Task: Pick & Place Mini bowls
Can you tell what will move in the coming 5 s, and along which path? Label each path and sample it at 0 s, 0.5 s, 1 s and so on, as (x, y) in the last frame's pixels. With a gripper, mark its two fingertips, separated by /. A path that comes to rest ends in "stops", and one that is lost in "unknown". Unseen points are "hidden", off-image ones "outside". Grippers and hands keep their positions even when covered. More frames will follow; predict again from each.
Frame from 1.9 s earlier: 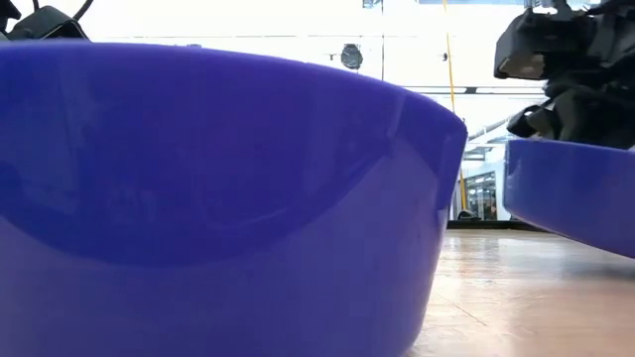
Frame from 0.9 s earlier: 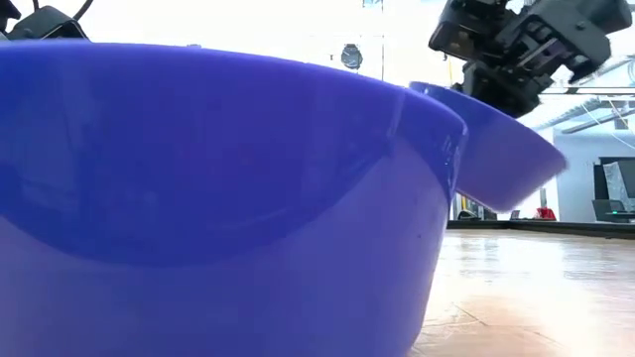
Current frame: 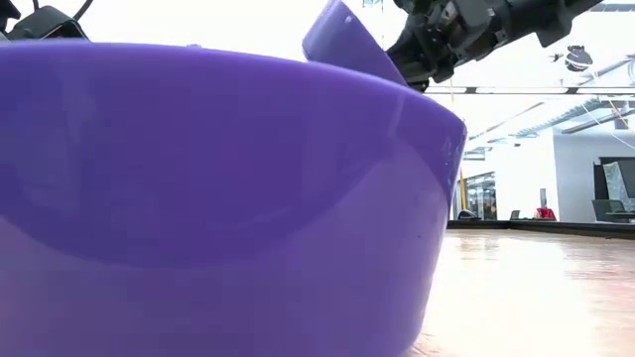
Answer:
purple mini bowl: (354, 63) (321, 64) (303, 36) (285, 8) hidden hidden hidden hidden hidden hidden hidden
robot's left gripper: (148, 110)/(144, 105) (148, 109)/(145, 105) (148, 109)/(145, 105) (148, 109)/(145, 105) (148, 110)/(145, 105) (148, 110)/(145, 105) (148, 109)/(144, 105) (148, 109)/(145, 105) (148, 109)/(144, 105) (148, 110)/(145, 105) (150, 88)/(147, 82)
robot's right gripper: (356, 82)/(356, 82) (335, 77)/(335, 77) (322, 48)/(322, 48) (291, 4)/(291, 4) (305, 40)/(305, 40) (329, 102)/(329, 102) (338, 121)/(338, 121) (340, 130)/(341, 131) (338, 124)/(342, 128) (353, 75)/(358, 83) (429, 51)/(428, 62)

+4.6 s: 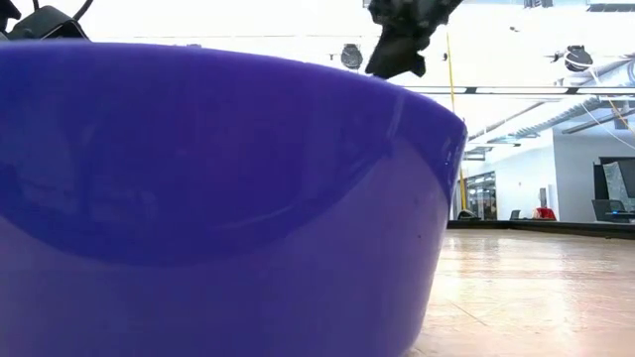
robot's left gripper: (148, 110)/(145, 105) (151, 85)/(148, 79) (153, 77)/(150, 70) (160, 87)/(158, 82) (148, 11)/(144, 5) outside outside outside outside outside outside
robot's right gripper: (366, 73)/(370, 81) (448, 43)/(445, 56) (501, 37)/(494, 45) (512, 73)/(509, 75) (510, 86)/(508, 88) stops

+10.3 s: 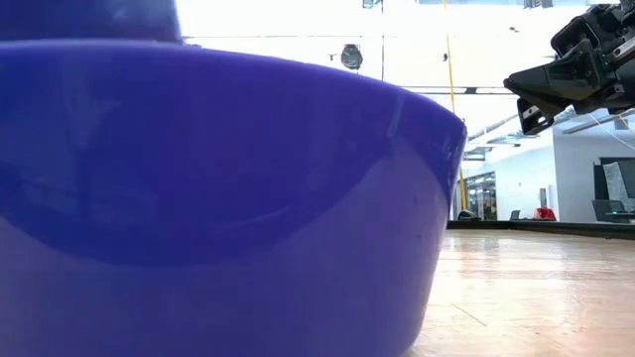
purple mini bowl: (77, 30) hidden hidden (364, 39) hidden hidden hidden hidden hidden hidden hidden
robot's left gripper: (127, 64)/(127, 63) outside outside (328, 76)/(328, 76) (303, 95)/(304, 95) (303, 94)/(306, 92) (308, 87)/(311, 85) (320, 65)/(320, 65) (320, 96)/(322, 95) (336, 13)/(337, 12) outside

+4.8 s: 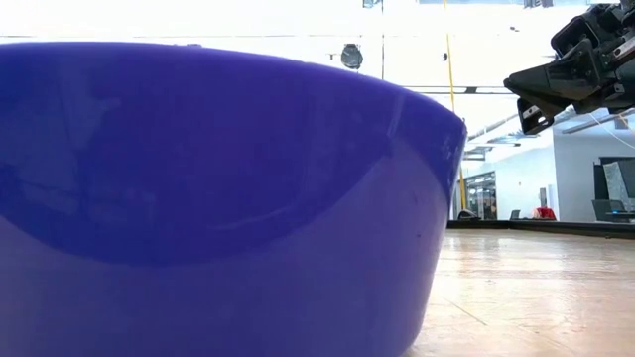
purple mini bowl: (159, 208) (159, 208) (158, 207) (157, 207) (182, 227) (181, 224) (180, 224) (173, 226) stops
robot's left gripper: outside outside (267, 140)/(239, 125) (288, 173)/(269, 170) (244, 199)/(238, 204) (212, 202)/(209, 208) (215, 203)/(207, 208) (236, 207)/(226, 209) stops

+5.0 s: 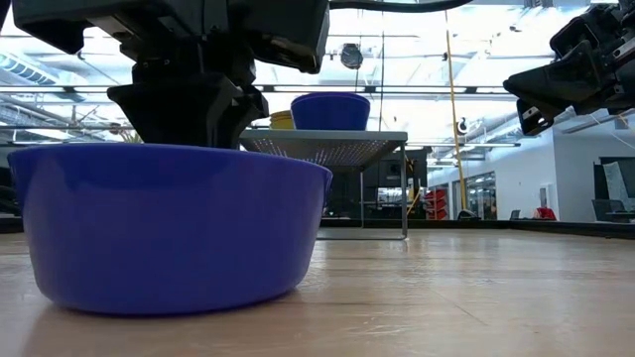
purple mini bowl: (170, 226) (170, 226) (170, 226) (170, 226) (170, 226) (170, 226) (168, 226) (164, 227) (203, 226) (326, 63) (336, 21)
robot's left gripper: (239, 206)/(230, 208) (239, 206)/(230, 208) (239, 206)/(230, 208) (239, 206)/(230, 208) (241, 205)/(233, 208) (241, 205)/(233, 208) (241, 205)/(233, 207) (256, 202)/(255, 202) (280, 185)/(280, 185) (349, 85)/(349, 84) (344, 35)/(344, 34)

